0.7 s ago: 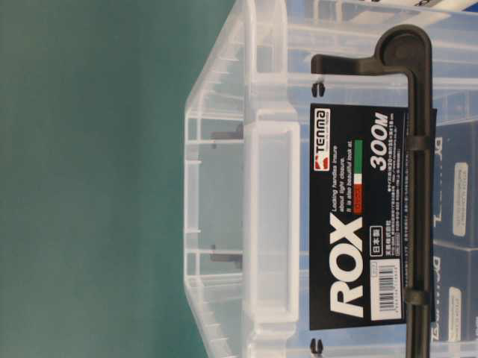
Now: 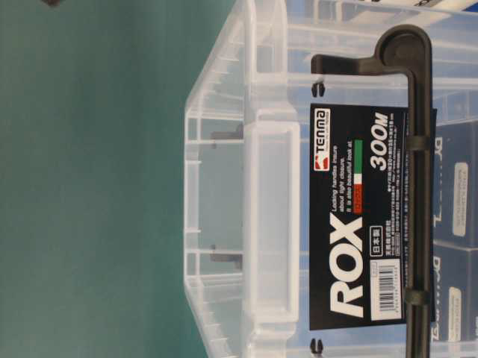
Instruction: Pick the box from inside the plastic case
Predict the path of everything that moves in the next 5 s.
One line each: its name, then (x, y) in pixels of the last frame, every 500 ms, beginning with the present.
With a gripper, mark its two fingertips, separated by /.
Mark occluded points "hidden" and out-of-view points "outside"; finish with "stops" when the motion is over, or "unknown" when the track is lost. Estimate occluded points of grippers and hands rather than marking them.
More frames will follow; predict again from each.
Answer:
black Dynamixel box: (447, 185) (447, 185) (447, 185) (447, 185) (447, 185) (448, 186) (452, 186) (456, 183) (453, 182) (410, 185) (305, 193)
black robot gripper: (57, 4)/(52, 2) (118, 98)/(116, 92) (188, 163)/(181, 156) (280, 178)/(257, 172) (370, 180)/(332, 177) (420, 180)/(379, 177) (434, 177)/(397, 174) (419, 179)/(383, 176) (420, 189)/(387, 185) (402, 184)/(375, 183) (299, 194)/(282, 191)

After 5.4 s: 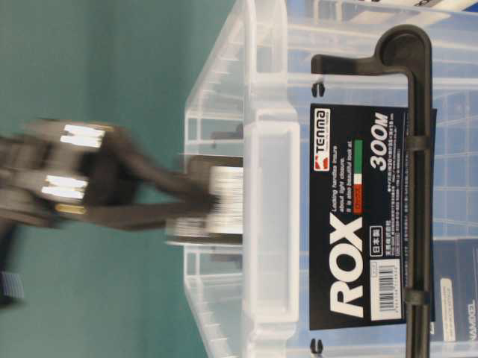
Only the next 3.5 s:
black robot gripper: (218, 201)/(209, 198) outside outside outside outside outside (233, 9)/(217, 10) (119, 27)/(125, 10)

